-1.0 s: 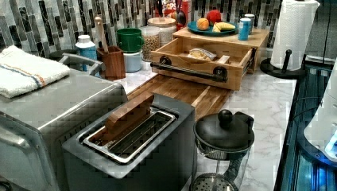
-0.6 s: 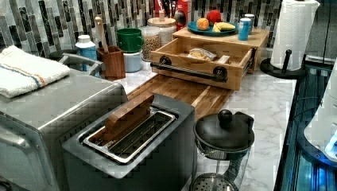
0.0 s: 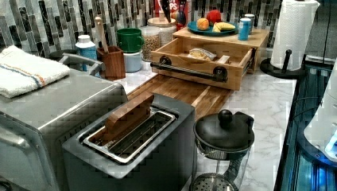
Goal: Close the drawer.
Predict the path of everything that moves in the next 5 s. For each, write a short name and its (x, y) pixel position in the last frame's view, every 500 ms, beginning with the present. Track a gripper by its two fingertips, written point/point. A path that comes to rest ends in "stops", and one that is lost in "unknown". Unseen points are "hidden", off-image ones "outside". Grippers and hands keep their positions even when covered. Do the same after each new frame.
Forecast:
wooden drawer with black handle: (203, 61) (203, 61) (203, 61) (203, 61) (203, 61) (203, 61) (203, 61) (203, 61) (205, 60) (208, 57) (212, 53)
black robot gripper: (170, 23)/(181, 16) (158, 35)/(180, 27) (151, 46)/(168, 40) (148, 58)/(151, 52) (158, 66)/(160, 62) (170, 82)/(172, 79) (174, 83)/(175, 81) (180, 82)/(182, 80) (184, 83)/(186, 80) (189, 78)/(191, 76) (195, 71)/(196, 69)

